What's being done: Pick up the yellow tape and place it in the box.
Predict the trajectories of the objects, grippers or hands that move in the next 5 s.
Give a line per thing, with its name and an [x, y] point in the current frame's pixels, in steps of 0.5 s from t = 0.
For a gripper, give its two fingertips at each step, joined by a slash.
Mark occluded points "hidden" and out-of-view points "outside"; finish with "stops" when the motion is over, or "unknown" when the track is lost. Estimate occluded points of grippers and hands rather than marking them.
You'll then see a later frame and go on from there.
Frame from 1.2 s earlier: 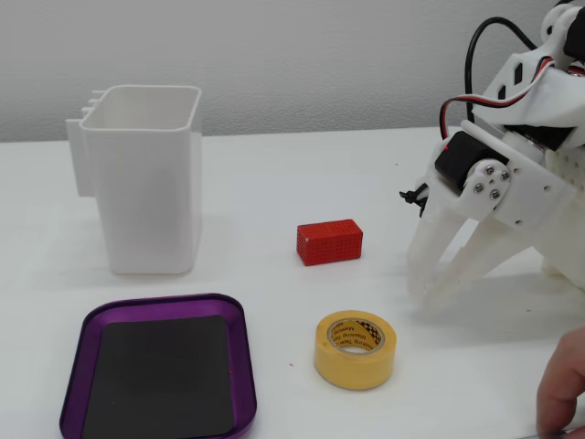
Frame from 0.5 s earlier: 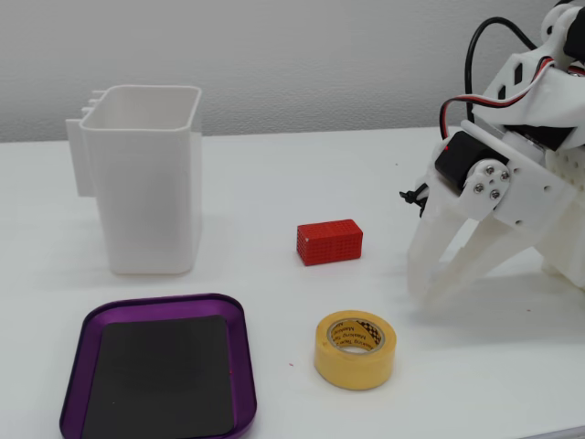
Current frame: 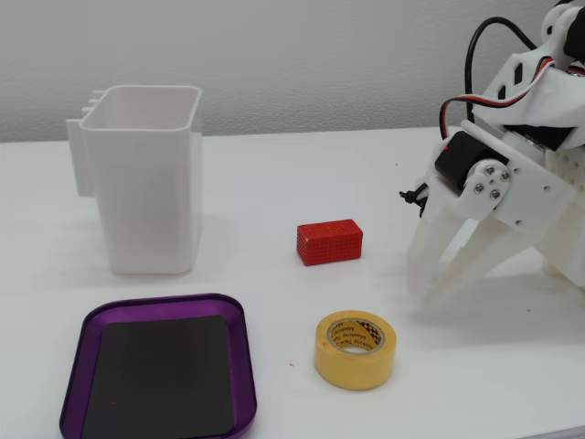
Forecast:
yellow tape roll: [356, 349] [356, 349] [356, 349] [356, 349] [356, 349] [356, 349] [356, 349] [356, 349] [356, 349] [364, 349] [318, 295]
white robot gripper: [415, 298]/[427, 307] [415, 298]/[427, 307] [415, 298]/[427, 307] [415, 298]/[427, 307] [397, 281]/[413, 292] [365, 251]/[395, 262] [361, 262]/[402, 263] [367, 303]/[407, 295] [363, 320]/[403, 312] [375, 351]/[413, 343] [330, 299]/[356, 303]

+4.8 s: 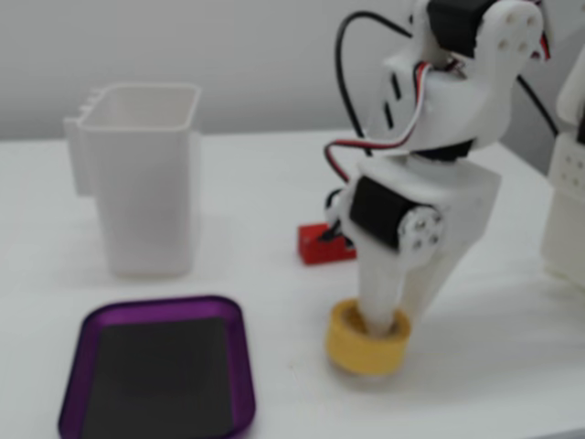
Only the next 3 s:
yellow tape roll: [367, 337] [244, 231] [145, 301] [166, 334] [174, 348] stops
white robot gripper: [378, 338]/[405, 334] [259, 240]/[282, 256] [158, 306]/[181, 324] [178, 245]/[222, 262] [273, 103]/[315, 142] [347, 121]/[384, 162] [368, 249]/[408, 273]

